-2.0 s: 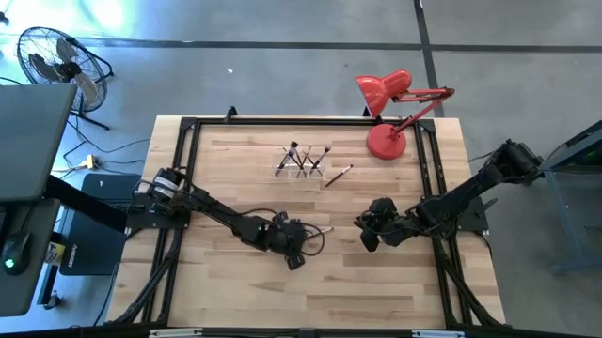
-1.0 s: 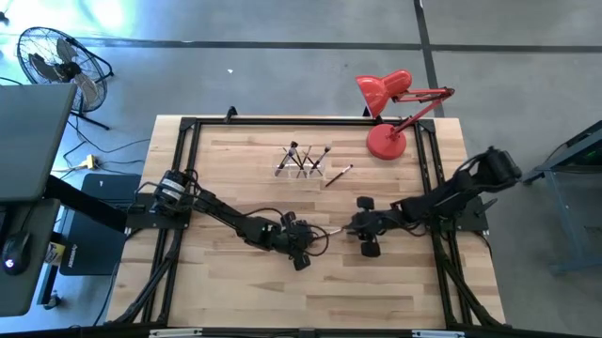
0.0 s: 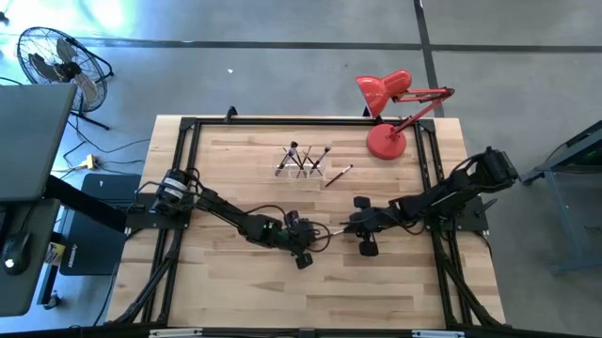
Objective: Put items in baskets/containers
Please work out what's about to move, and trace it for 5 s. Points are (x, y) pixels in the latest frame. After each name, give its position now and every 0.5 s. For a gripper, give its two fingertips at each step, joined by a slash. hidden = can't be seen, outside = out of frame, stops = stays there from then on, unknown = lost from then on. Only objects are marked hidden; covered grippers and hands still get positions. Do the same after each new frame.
makeup brush with pale pink ferrule: (329, 235) (332, 234) (330, 230) (330, 229) (326, 231) (317, 233) (314, 234) (309, 233) (295, 211) (274, 177) (268, 155)
robot's left gripper: (314, 238)/(314, 238) (316, 238)/(316, 239) (320, 229)/(321, 234) (316, 234)/(317, 240) (323, 231)/(324, 237) (319, 230)/(320, 235) (318, 235)/(319, 235) (317, 233)/(318, 234) (297, 225)/(298, 226) (280, 178)/(280, 178) (276, 150)/(276, 150)
robot's right gripper: (347, 231)/(347, 231) (345, 231)/(345, 231) (343, 229)/(343, 229) (340, 229)/(340, 229) (340, 231)/(340, 231) (338, 230)/(338, 230) (338, 230)/(338, 230) (337, 229)/(337, 226) (354, 226)/(354, 222) (349, 212)/(350, 208) (343, 186)/(345, 182)

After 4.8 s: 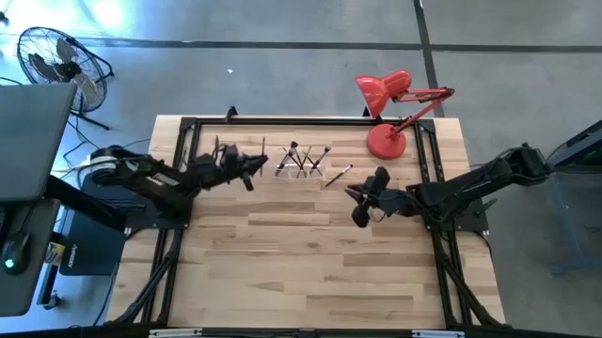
makeup brush with pale pink ferrule: (262, 156) (276, 153) (290, 150) (285, 160) (283, 163) (284, 164) (284, 164) (284, 164) (284, 164) hidden hidden
robot's left gripper: (267, 158)/(267, 158) (287, 146)/(287, 146) (294, 150)/(294, 152) (294, 148)/(294, 152) (294, 132)/(294, 137) (294, 126)/(295, 131) (281, 124)/(283, 129) (285, 131)/(287, 136) (294, 153)/(296, 159) (298, 170)/(301, 175) (291, 177)/(295, 181)
robot's right gripper: (345, 192)/(347, 189) (343, 181)/(345, 178) (343, 180)/(345, 178) (344, 178)/(346, 175) (344, 178)/(346, 175) (348, 168)/(349, 167) (351, 166)/(351, 166) (352, 164)/(352, 164) (354, 176)/(355, 175) (360, 181)/(362, 177) (355, 173)/(354, 166)

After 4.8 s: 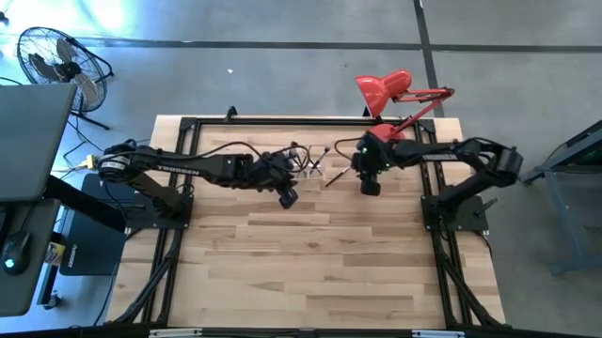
thin dark-handled makeup brush: (339, 176) (339, 182) (339, 187) (340, 193) (333, 200) (327, 203) (324, 203) stops
robot's left gripper: (295, 176)/(298, 180) (290, 177)/(293, 182) (290, 176)/(292, 181) (293, 178)/(296, 183) (300, 208)/(302, 214) (313, 213)/(315, 219) (311, 214)/(312, 220) (309, 212)/(310, 218) (308, 211)/(309, 217) (304, 216)/(304, 219) (301, 219)/(302, 222)
robot's right gripper: (357, 176)/(357, 169) (348, 170)/(347, 163) (355, 181)/(355, 180) (354, 198)/(354, 197) (344, 217)/(344, 216) (337, 217)/(337, 217) (331, 214)/(331, 214) stops

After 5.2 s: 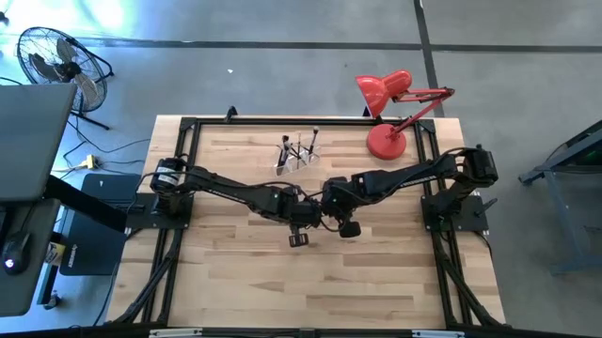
thin dark-handled makeup brush: (322, 206) (324, 206) (329, 208) (325, 208) (311, 212) (294, 201) (315, 171) (322, 161) (334, 156) (343, 154) (344, 155)
robot's left gripper: (301, 220)/(301, 221) (299, 221)/(299, 221) (302, 216)/(302, 217) (307, 220)/(307, 221) (300, 221)/(300, 221) (277, 203)/(277, 204) (300, 180)/(300, 181) (315, 173)/(315, 173) (321, 166)/(321, 167) (333, 169)/(333, 169) (333, 169)/(333, 170)
robot's right gripper: (329, 217)/(329, 216) (334, 218)/(333, 211) (352, 218)/(352, 208) (328, 201)/(329, 194) (326, 184)/(328, 179) (354, 184)/(356, 178) (345, 192)/(346, 189) (351, 177)/(352, 174) (351, 165)/(353, 159) (345, 158)/(348, 150) (345, 153)/(347, 147)

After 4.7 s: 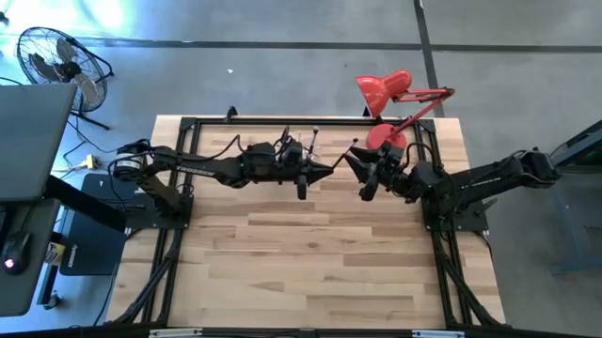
thin dark-handled makeup brush: (344, 154) (344, 156) (344, 158) (343, 162) (342, 169) (339, 177) (338, 183) (338, 183) (336, 183) (334, 182) (325, 172)
robot's left gripper: (333, 169)/(333, 170) (333, 171)/(333, 171) (333, 173)/(333, 173) (332, 178)/(332, 178) (333, 182)/(333, 188) (345, 192)/(345, 198) (346, 184)/(347, 190) (346, 182)/(347, 185) (345, 184)/(345, 185) (343, 182)/(343, 183) (338, 175)/(338, 176)
robot's right gripper: (345, 157)/(349, 149) (345, 152)/(346, 147) (344, 152)/(344, 150) (343, 154)/(343, 153) (340, 161)/(340, 160) (337, 169)/(337, 168) (336, 174)/(336, 173) (336, 175)/(336, 174) (336, 175)/(336, 173) (345, 176)/(345, 170) (357, 187)/(358, 180)

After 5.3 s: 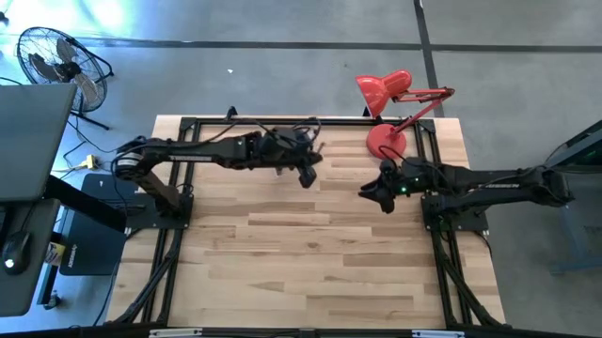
thin dark-handled makeup brush: (314, 158) (288, 148) (297, 137) (308, 140) (309, 143) stops
robot's left gripper: (322, 159)/(323, 160) (297, 144)/(297, 145) (302, 132)/(302, 133) (318, 128)/(318, 129) (320, 131)/(321, 133) (320, 130)/(321, 134) (319, 114)/(319, 117) (330, 140)/(330, 140) (337, 171)/(337, 172) (338, 178)/(338, 178) (338, 181)/(338, 181)
robot's right gripper: (358, 194)/(360, 189) (358, 185)/(361, 180) (367, 156)/(372, 152) (365, 156)/(371, 154) (365, 155)/(371, 153) (364, 153)/(371, 151) (364, 154)/(370, 151) (354, 175)/(355, 174) (356, 202)/(356, 201) (370, 209)/(370, 209) (382, 201)/(382, 201)

